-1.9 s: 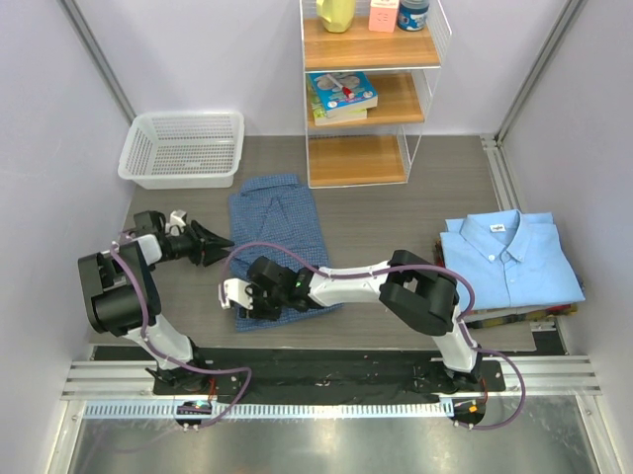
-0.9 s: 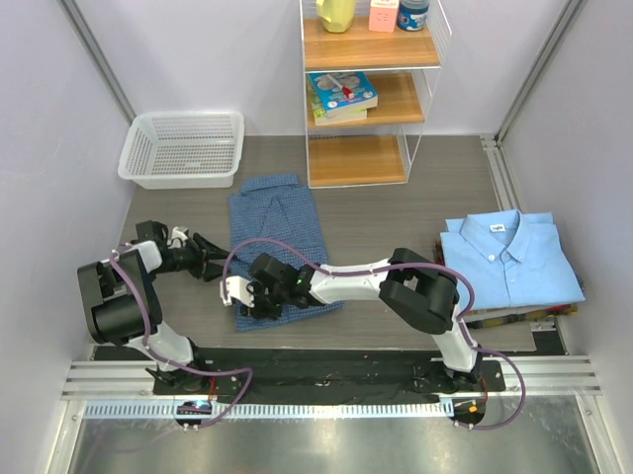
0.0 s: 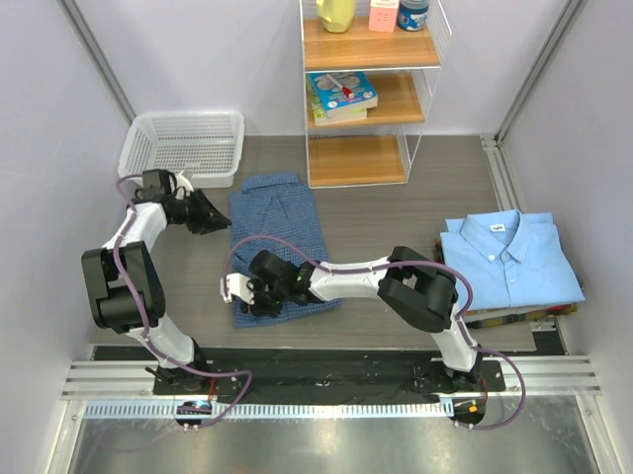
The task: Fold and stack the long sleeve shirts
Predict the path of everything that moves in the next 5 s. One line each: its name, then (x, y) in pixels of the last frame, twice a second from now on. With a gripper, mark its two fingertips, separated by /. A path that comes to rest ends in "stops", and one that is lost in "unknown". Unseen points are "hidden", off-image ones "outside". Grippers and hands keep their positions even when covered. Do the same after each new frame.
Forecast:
robot's left gripper: (227, 225)/(230, 222) (209, 228)/(216, 229) (240, 266)/(246, 264) (242, 274)/(252, 267) (256, 250)/(263, 243) (247, 244)/(255, 235) (225, 241)/(241, 236) (241, 259)/(245, 259) (231, 260)/(232, 260) (234, 260)/(234, 260) (226, 241)/(240, 240)
robot's right gripper: (256, 315)/(255, 305) (252, 301)/(252, 283) (285, 284)/(287, 276) (290, 284)/(292, 277) (297, 279)/(300, 273) (289, 268)/(292, 261) (319, 239)/(332, 232) (316, 258)/(320, 256) (307, 247)/(307, 247) (313, 253)/(314, 253) (309, 243)/(322, 238)

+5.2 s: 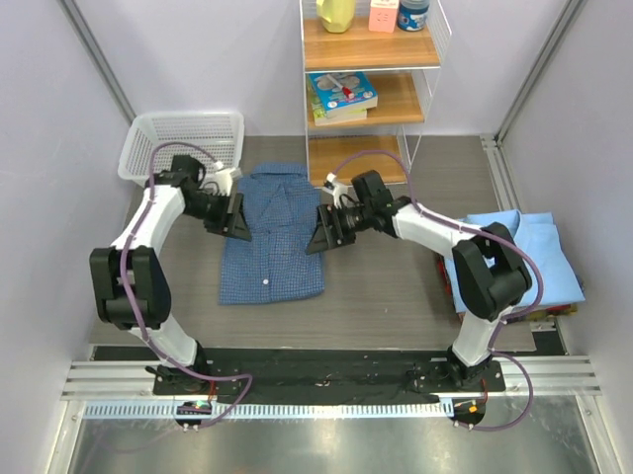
dark blue checked shirt: (274, 237) (274, 237) (274, 237) (274, 237) (274, 238) (273, 239) (273, 239) (273, 240) (278, 250) (295, 281) (303, 281)
robot's left gripper: (240, 237)/(253, 238) (279, 257)/(289, 259) (291, 262)/(296, 261) (287, 261)/(296, 258) (248, 252)/(254, 249) (233, 268)/(240, 263) (244, 283)/(249, 306) (264, 297)/(264, 311) (271, 301)/(271, 301) (281, 318)/(280, 318) (294, 255)/(294, 255)
robot's right gripper: (307, 253)/(321, 250) (307, 272)/(321, 276) (306, 283)/(317, 296) (310, 292)/(323, 300) (301, 262)/(306, 263) (310, 274)/(315, 275) (284, 248)/(289, 248) (277, 260)/(282, 259) (277, 261)/(285, 259) (283, 232)/(289, 228) (297, 225)/(303, 222)

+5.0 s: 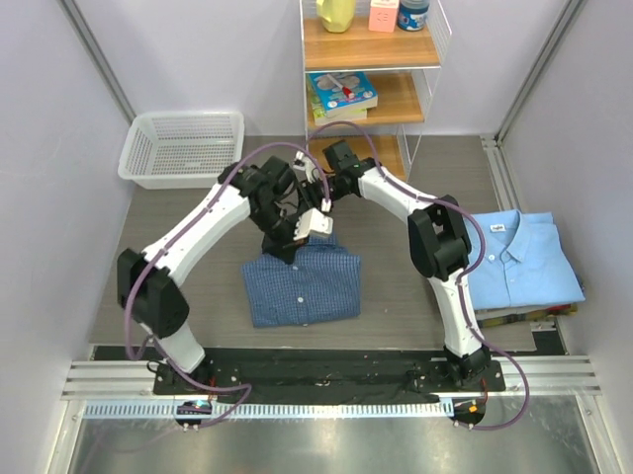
dark blue checked shirt: (303, 281) (304, 272) (303, 275) (300, 292) (299, 288) (299, 282) (299, 276) (302, 268) (305, 258) (308, 250) (308, 249)
robot's left gripper: (293, 263)/(293, 263) (286, 231)/(285, 243) (270, 258)/(273, 267) (258, 254)/(265, 266) (258, 259)/(265, 267) (264, 263)/(264, 264) (265, 245)/(266, 245) (265, 236)/(265, 236) (250, 223)/(266, 223) (244, 168)/(265, 185) (289, 223)/(301, 215)
robot's right gripper: (295, 227)/(300, 224) (307, 222)/(314, 219) (311, 244)/(317, 241) (321, 239)/(332, 229) (336, 254)/(347, 243) (351, 269)/(351, 269) (351, 261)/(351, 261) (351, 233)/(351, 233) (348, 222)/(364, 207) (325, 180)/(345, 168) (312, 228)/(328, 231)

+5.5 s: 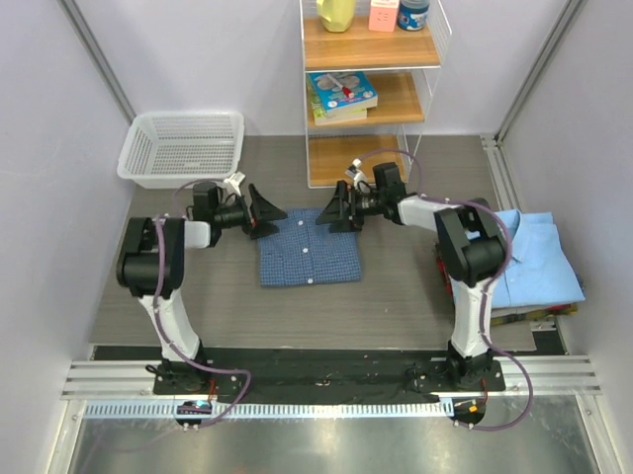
dark blue checked shirt: (309, 247) (309, 249) (311, 234) (311, 234) (317, 249) (318, 256) (312, 247) stops
robot's left gripper: (280, 228)/(288, 215) (286, 279)/(295, 262) (267, 261)/(279, 253) (225, 224)/(243, 218) (215, 243)/(233, 239) (237, 274)/(250, 253) (244, 278)/(250, 251) (257, 263)/(264, 237) (266, 256)/(274, 231) (234, 248)/(246, 224) (263, 217)/(268, 212)
robot's right gripper: (316, 223)/(329, 230) (312, 266)/(324, 276) (330, 243)/(343, 242) (284, 244)/(305, 227) (305, 285)/(313, 263) (295, 282)/(307, 262) (277, 264)/(295, 247) (291, 272)/(308, 254) (298, 279)/(314, 261) stops

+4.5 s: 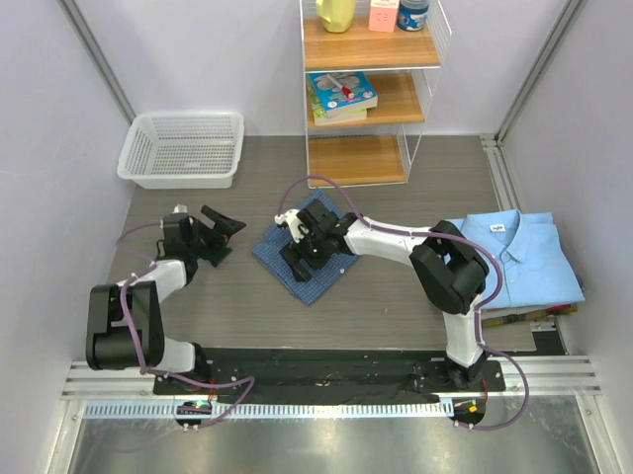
dark blue checked shirt: (310, 248) (310, 248) (311, 246) (295, 252) (283, 263) (283, 268) (281, 265) (260, 239) (265, 201) (296, 278) (298, 277)
robot's left gripper: (231, 247)/(244, 224) (267, 218)/(271, 214) (256, 258)/(258, 257) (236, 228)/(252, 223) (236, 271)/(252, 259) (238, 257)/(248, 247) (255, 265)/(259, 260) (227, 224)/(227, 224) (281, 218)/(282, 219) (307, 280)/(317, 295) (273, 250)/(279, 258)
robot's right gripper: (298, 278)/(315, 260) (297, 276)/(314, 258) (316, 266)/(334, 252) (312, 271)/(318, 247) (308, 286)/(306, 260) (309, 287)/(312, 264) (304, 278)/(311, 258) (319, 259)/(334, 247) (336, 252)/(353, 254) (360, 255)/(376, 262) (341, 273)/(349, 272)

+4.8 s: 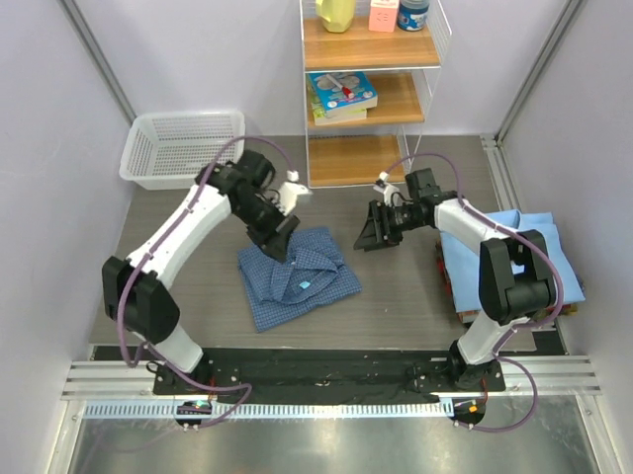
dark blue checked shirt: (298, 277) (298, 277) (283, 279) (285, 282) (297, 294) (301, 298) (301, 298) (289, 294) (265, 286) (264, 286) (273, 278)
robot's left gripper: (279, 251)/(288, 262) (266, 285)/(269, 290) (305, 309)/(307, 316) (266, 283)/(268, 288) (300, 312)/(303, 322) (254, 255)/(264, 261) (255, 256)/(265, 261) (250, 261)/(261, 270) (222, 256)/(234, 256) (233, 274)/(240, 275) (245, 284)/(252, 286)
robot's right gripper: (354, 248)/(364, 250) (345, 284)/(352, 284) (316, 226)/(328, 219) (339, 271)/(351, 270) (332, 259)/(335, 259) (281, 243)/(284, 241) (334, 250)/(348, 249) (306, 252)/(306, 252) (285, 242)/(289, 228) (330, 277)/(339, 273) (323, 257)/(323, 257)

